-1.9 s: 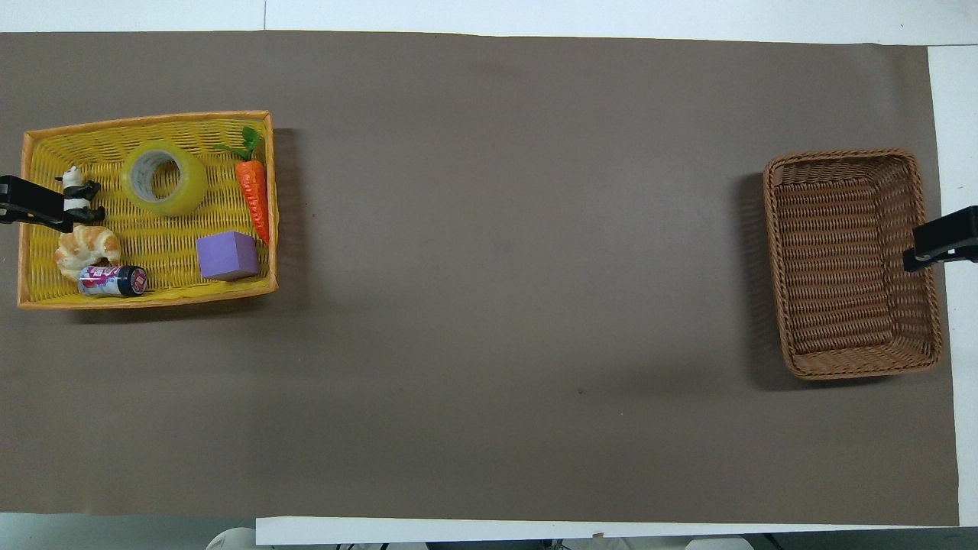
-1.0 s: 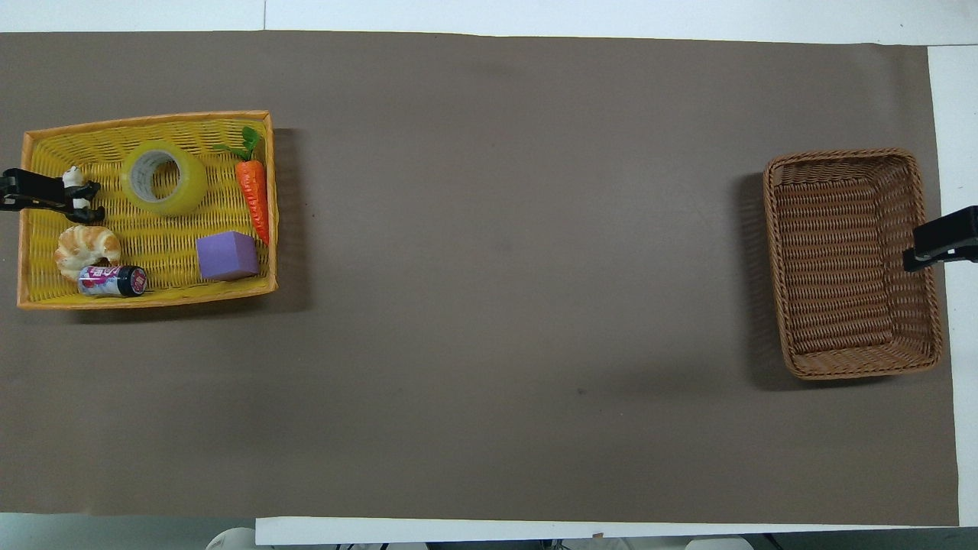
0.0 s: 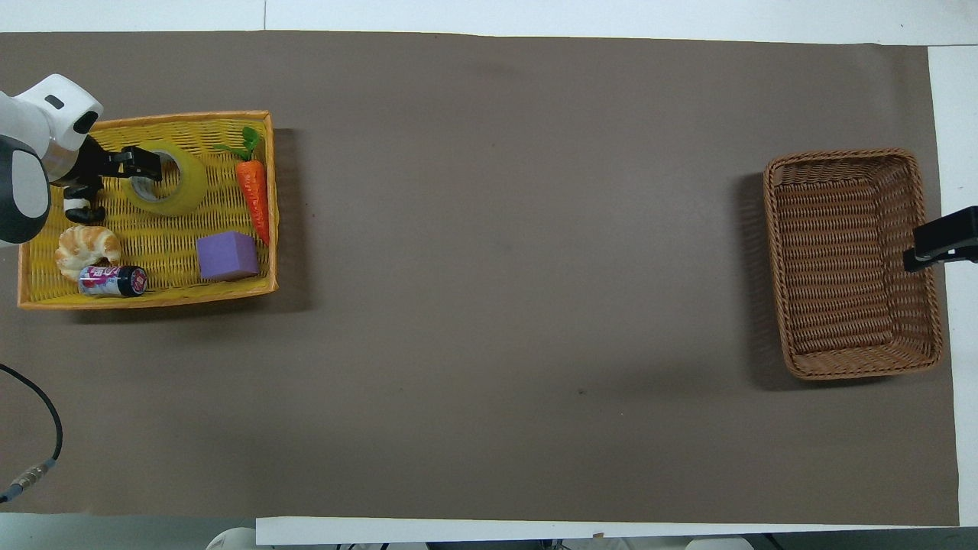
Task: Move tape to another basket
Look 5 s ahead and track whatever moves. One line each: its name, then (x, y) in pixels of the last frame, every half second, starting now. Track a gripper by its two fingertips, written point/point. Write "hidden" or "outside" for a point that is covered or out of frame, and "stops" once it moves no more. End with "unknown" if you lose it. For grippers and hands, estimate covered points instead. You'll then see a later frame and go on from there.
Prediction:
yellow tape roll: (165, 179) (165, 179) (165, 179) (166, 183) (163, 157) (313, 174) (417, 199) (419, 202) (424, 205) (465, 228) (474, 233)
robot's left gripper: (153, 174)/(97, 181) (160, 182)/(111, 190) (157, 187)/(125, 192) (152, 190)/(138, 193) (144, 175)/(132, 178) (288, 183)/(275, 187) (398, 214)/(386, 219) (400, 216)/(387, 221) (404, 218)/(391, 223) (454, 245)/(441, 249) (451, 243)/(438, 247)
robot's right gripper: outside/(913, 261) outside/(913, 261) outside/(913, 261) outside/(913, 261) outside/(913, 261) outside/(914, 252) (839, 232)/(791, 214) (651, 193)/(627, 158) (621, 203)/(596, 171) (556, 212)/(529, 184) (548, 227)/(520, 201)

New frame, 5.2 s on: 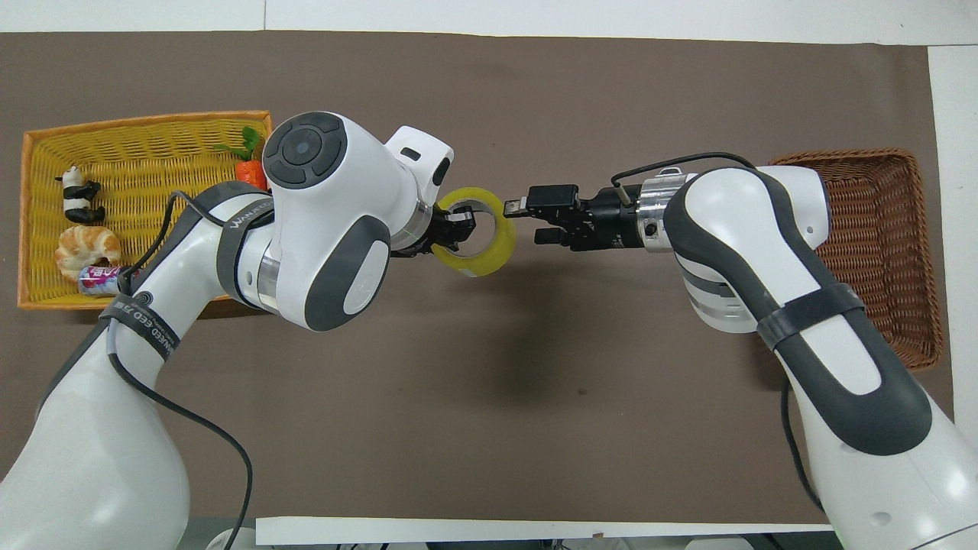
yellow tape roll: (472, 232) (474, 232) (471, 232) (471, 229) (519, 221) (708, 223) (850, 267) (867, 281) (868, 279) (871, 270) (876, 270)
robot's left gripper: (451, 243)/(438, 247) (451, 243)/(438, 247) (450, 243)/(437, 248) (449, 238)/(432, 244) (270, 158)/(210, 195) (42, 171)/outside (2, 176)/outside (0, 185)/outside (9, 202)/outside (37, 204)/outside (30, 205)/outside
robot's right gripper: (535, 238)/(505, 214) (521, 251)/(490, 229) (508, 246)/(489, 233) (507, 243)/(489, 229) (542, 235)/(523, 224) (769, 228)/(758, 223) (914, 276)/(910, 277) (904, 276)/(899, 277) (905, 276)/(898, 278) (945, 249)/(918, 260) outside/(952, 236)

